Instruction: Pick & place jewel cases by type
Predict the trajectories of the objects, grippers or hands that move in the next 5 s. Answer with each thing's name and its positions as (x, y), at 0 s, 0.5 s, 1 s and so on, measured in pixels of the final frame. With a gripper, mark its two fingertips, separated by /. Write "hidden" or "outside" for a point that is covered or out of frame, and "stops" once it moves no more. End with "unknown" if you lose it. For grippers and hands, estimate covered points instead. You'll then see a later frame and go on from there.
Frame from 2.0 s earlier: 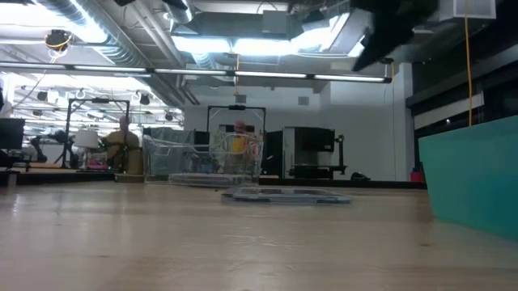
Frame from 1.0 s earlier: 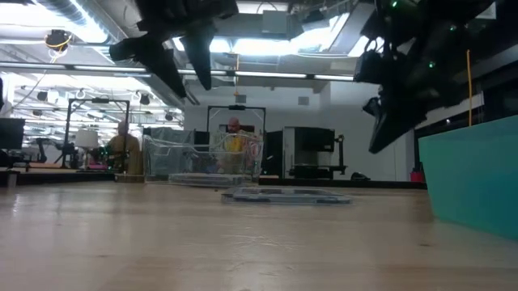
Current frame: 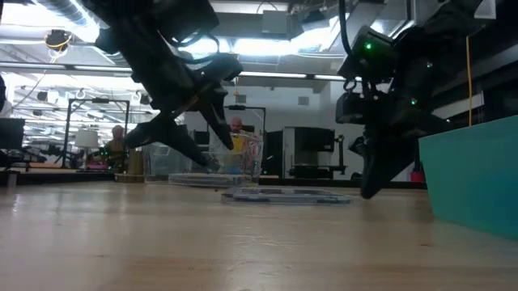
clear jewel case: (287, 196) (293, 197) (314, 197) (316, 194) (321, 177) (325, 160) (322, 158) (316, 164) stops
robot's left gripper: (207, 166)/(229, 151) (222, 190)/(245, 175) (246, 203)/(268, 183) (252, 189)/(273, 168) (266, 144)/(283, 122) (279, 119)/(294, 94) (285, 134)/(300, 109) (281, 150)/(297, 127) (275, 156)/(284, 144) (278, 152)/(282, 146) (279, 149)/(282, 146)

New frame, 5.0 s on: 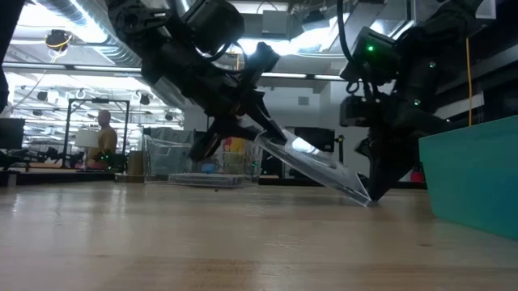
clear jewel case: (316, 167) (307, 139) (299, 112) (280, 73) (261, 35) hidden hidden hidden hidden hidden hidden
robot's left gripper: (279, 149)/(282, 146) (279, 138)/(281, 135) (274, 100)/(275, 97) (249, 55)/(250, 52) (238, 30)/(239, 27) outside outside outside outside outside outside
robot's right gripper: (372, 202)/(372, 202) (381, 195)/(381, 195) (379, 192)/(379, 191) (356, 130)/(356, 130) (360, 11)/(360, 11) outside outside outside outside outside outside

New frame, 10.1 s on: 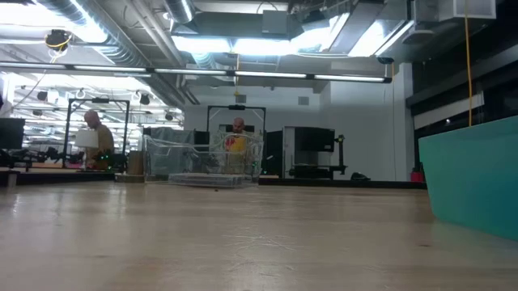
clear jewel case: hidden hidden hidden hidden hidden (214, 19) (208, 62) (211, 88) (208, 100) (194, 101) (184, 101)
robot's left gripper: outside outside outside outside outside (200, 5)/(201, 3) (194, 47)/(195, 46) (199, 74)/(200, 73) (199, 87)/(200, 86) (185, 83)/(186, 81) (169, 82)/(170, 81)

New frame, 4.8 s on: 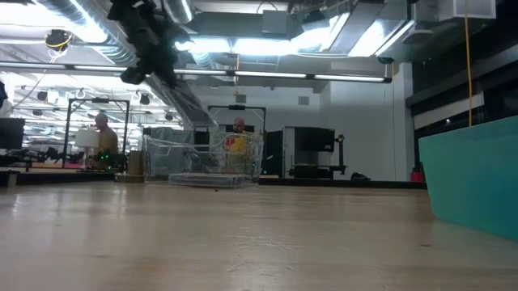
clear jewel case: (185, 103) (183, 98) (197, 115) (208, 128) (219, 141) (227, 151) (228, 151) (228, 152) (224, 153) (218, 160) (213, 170)
robot's left gripper: (173, 87)/(175, 85) (172, 83)/(173, 82) (188, 101)/(190, 99) (198, 112)/(199, 111) (208, 126)/(210, 124) (214, 135)/(216, 133) (214, 137)/(217, 134) (212, 138)/(219, 133) (206, 140)/(217, 132) (191, 129)/(205, 121) (192, 69)/(203, 57)

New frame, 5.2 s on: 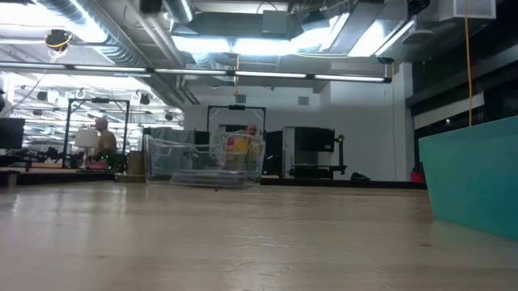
robot's left gripper: (197, 3)/outside outside outside outside (127, 86)/(127, 86) (129, 87)/(129, 87) (136, 67)/(135, 67) stops
robot's right gripper: outside outside outside (384, 4)/(384, 4) (385, 6)/(385, 6) (385, 8)/(385, 8) (386, 7)/(386, 8) (387, 15)/(387, 15) (412, 26)/(412, 27) (412, 71)/(412, 71) (411, 72)/(411, 72)

